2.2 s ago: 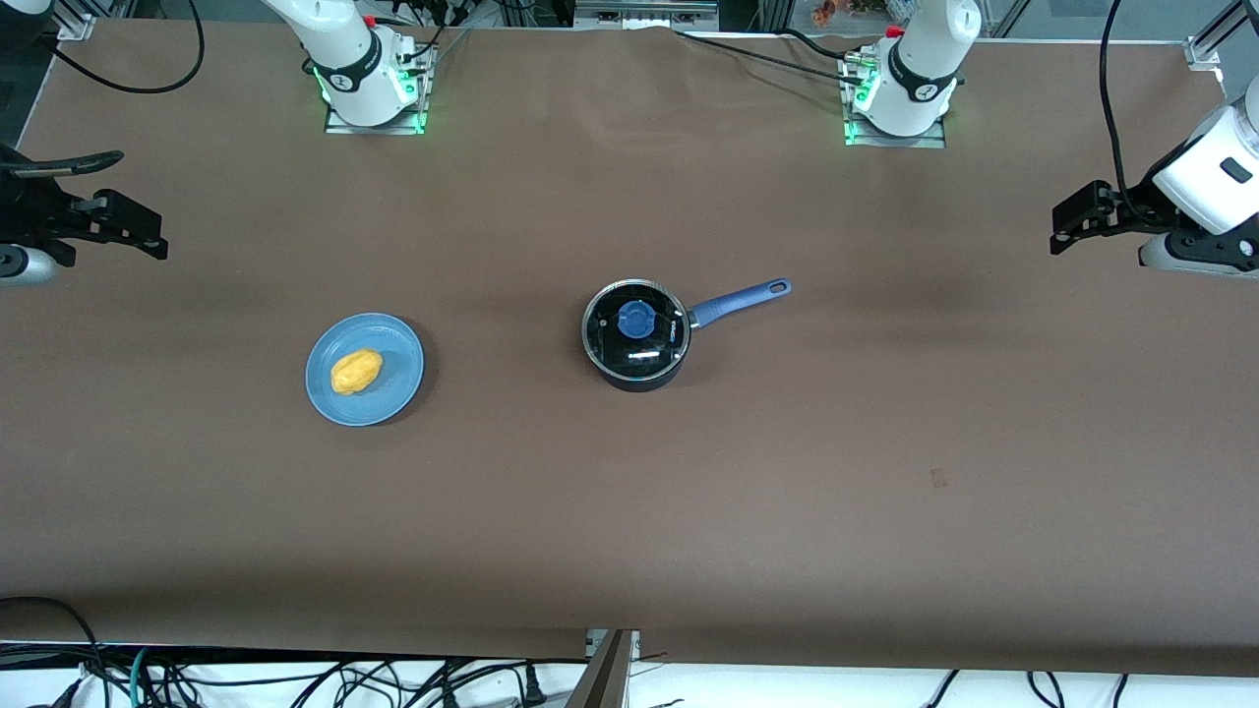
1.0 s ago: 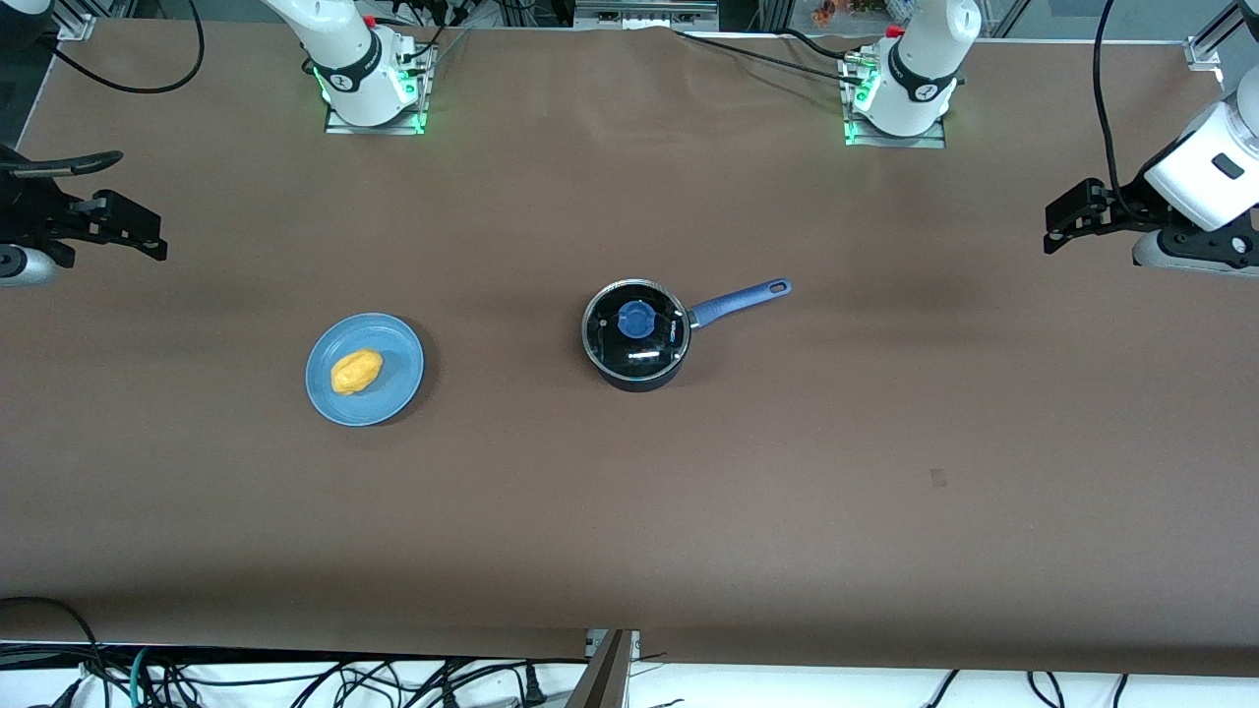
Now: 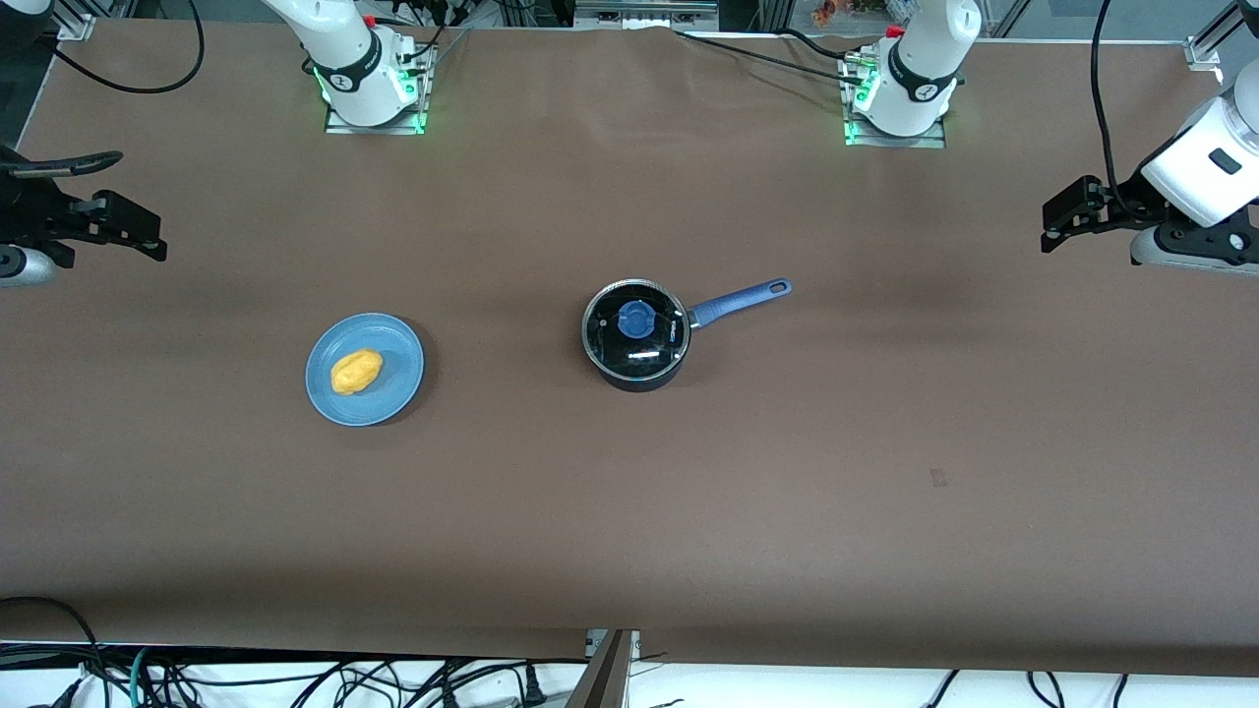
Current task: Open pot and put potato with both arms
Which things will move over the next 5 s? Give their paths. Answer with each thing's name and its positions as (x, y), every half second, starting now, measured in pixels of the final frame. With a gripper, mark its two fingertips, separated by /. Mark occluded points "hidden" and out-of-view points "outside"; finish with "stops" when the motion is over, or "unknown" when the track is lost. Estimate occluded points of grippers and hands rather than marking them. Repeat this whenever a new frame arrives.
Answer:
robot's left gripper: (1047, 245)/(1132, 255) (1047, 245)/(1131, 255) (1018, 242)/(1101, 256) (975, 253)/(1055, 272) (974, 265)/(1046, 279) (851, 259)/(918, 257) (688, 270)/(744, 261) (627, 303)/(681, 289) (617, 322)/(669, 308) (612, 322)/(663, 308) (621, 326)/(653, 318)
robot's right gripper: (75, 259)/(160, 253) (75, 259)/(160, 253) (73, 260)/(157, 254) (73, 260)/(157, 255) (73, 261)/(157, 255) (73, 261)/(157, 256) (73, 262)/(157, 256) (73, 262)/(156, 256) (73, 262)/(157, 257) (93, 292)/(173, 288) (142, 331)/(214, 331)

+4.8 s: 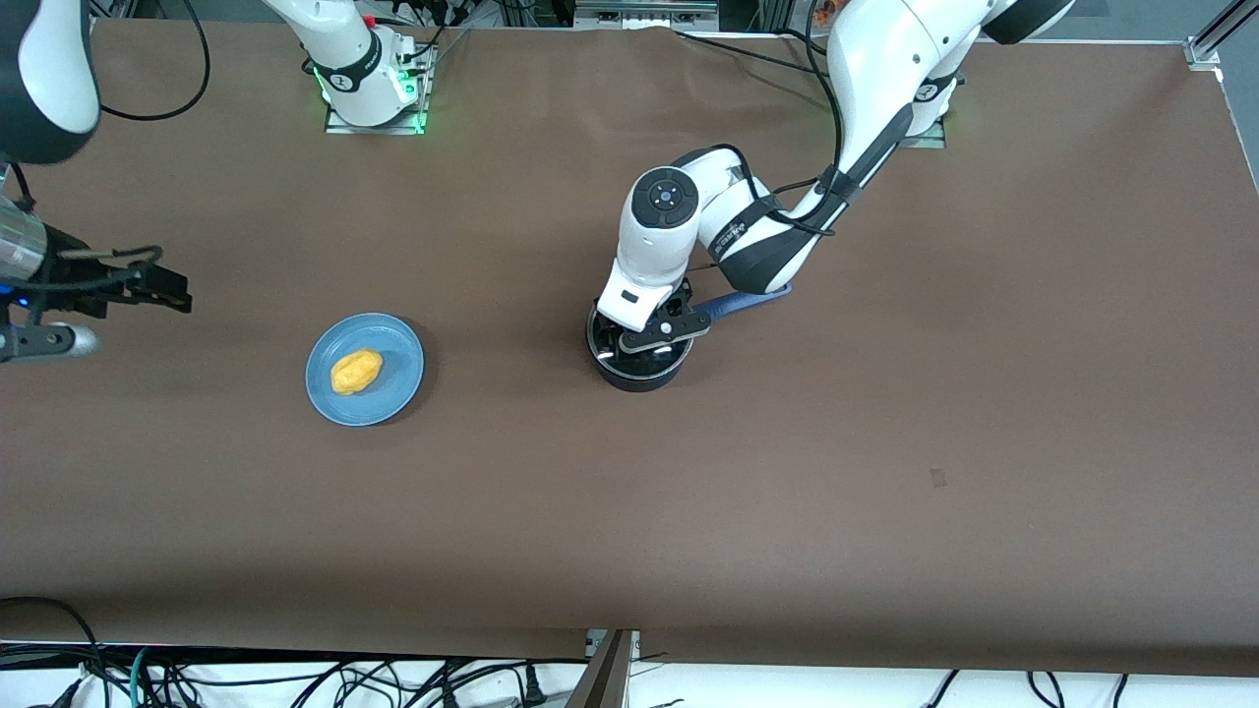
glass pot lid with blue knob: (641, 328) (643, 331) (656, 339) (756, 372) (910, 381) (971, 378) (961, 367) stops
yellow potato: (356, 370) (356, 370) (356, 370) (356, 370) (356, 370) (356, 370) (373, 373) (458, 357) (566, 341) (621, 339) (637, 340)
robot's left gripper: (619, 325)/(657, 315) (618, 329)/(650, 321) (628, 336)/(662, 328) (733, 362)/(772, 360) (909, 377)/(946, 388) (960, 364)/(989, 377) (941, 352)/(969, 364) (960, 349)/(988, 359) (980, 352)/(1025, 368) (1018, 332)/(1077, 346) (986, 291)/(1063, 300)
robot's right gripper: (109, 311)/(186, 306) (201, 350)/(264, 363) (278, 357)/(328, 382) (323, 348)/(368, 378) (327, 352)/(371, 382) (340, 358)/(368, 376) (344, 368)/(371, 384) (435, 349)/(468, 358) (558, 320)/(592, 324) (619, 328)/(651, 331) (624, 332)/(655, 335)

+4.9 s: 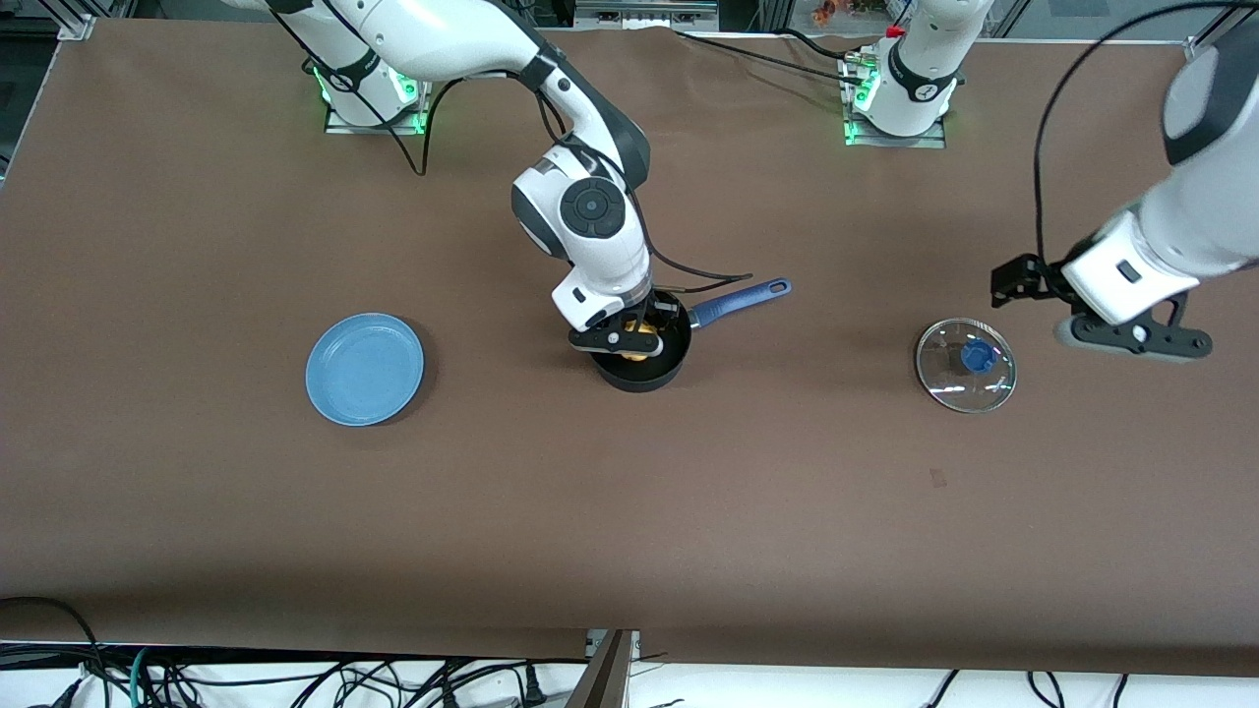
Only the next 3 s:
robot's left gripper: (997, 299)/(1071, 309) (960, 284)/(1038, 289) (1014, 276)/(1095, 272) (997, 277)/(1073, 274) (1021, 278)/(1097, 272) stops
robot's right gripper: (624, 330)/(655, 333) (625, 331)/(655, 334) (621, 326)/(662, 330) (603, 329)/(658, 333) (475, 351)/(540, 348) (269, 316)/(346, 309) (151, 244)/(236, 245)

